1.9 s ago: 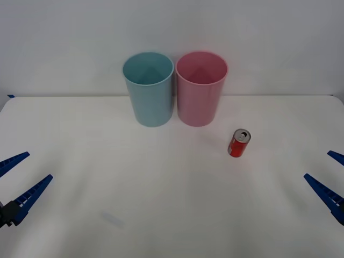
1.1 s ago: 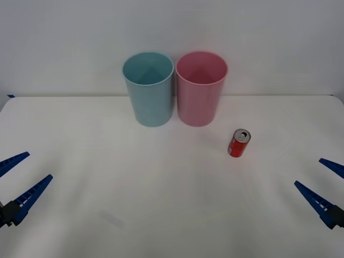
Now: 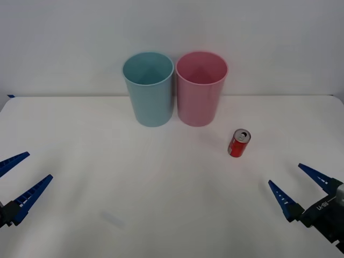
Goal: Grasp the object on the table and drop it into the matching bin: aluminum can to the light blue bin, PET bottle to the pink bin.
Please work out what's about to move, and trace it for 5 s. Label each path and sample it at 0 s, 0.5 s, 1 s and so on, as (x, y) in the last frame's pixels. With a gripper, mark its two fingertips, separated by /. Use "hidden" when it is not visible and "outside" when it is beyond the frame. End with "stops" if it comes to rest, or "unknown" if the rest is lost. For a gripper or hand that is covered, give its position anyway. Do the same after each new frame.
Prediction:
red aluminum can: (239, 143) (239, 143) (239, 143) (239, 143) (239, 143) (239, 143) (239, 143) (239, 143) (239, 143) (239, 139) (238, 128)
robot's right gripper: (273, 182)/(300, 167) (258, 178)/(285, 165) (246, 170)/(272, 158) (235, 162)/(261, 151) (227, 154)/(252, 143) (222, 146)/(246, 137) (220, 144)/(244, 134) (229, 140)/(235, 138) (229, 139)/(232, 138) (233, 138)/(235, 137) (232, 133)/(234, 132)

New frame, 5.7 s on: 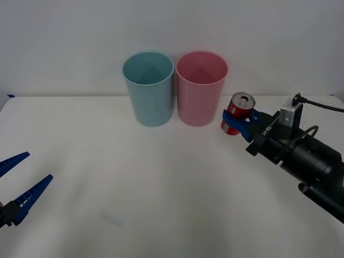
red aluminum can: (238, 113) (214, 93) (190, 72) (169, 53) (156, 41) (148, 35) (145, 34) hidden hidden hidden hidden
robot's right gripper: (226, 108)/(229, 106) (209, 86)/(212, 84) (180, 69)/(182, 67) (157, 50)/(160, 48) (145, 38)/(147, 37) (139, 31)/(141, 29) (136, 31)/(139, 30) (125, 37)/(150, 24) (129, 35)/(156, 20) (152, 56)/(178, 35) (185, 90)/(210, 64)

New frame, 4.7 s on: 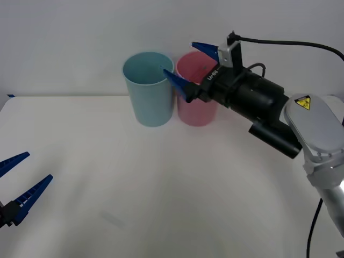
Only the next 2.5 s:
robot's right gripper: (166, 70)/(193, 47) (202, 106)/(226, 77) (242, 142)/(262, 110) (271, 169)/(292, 137) (299, 182)/(319, 154) (307, 188)/(328, 161)

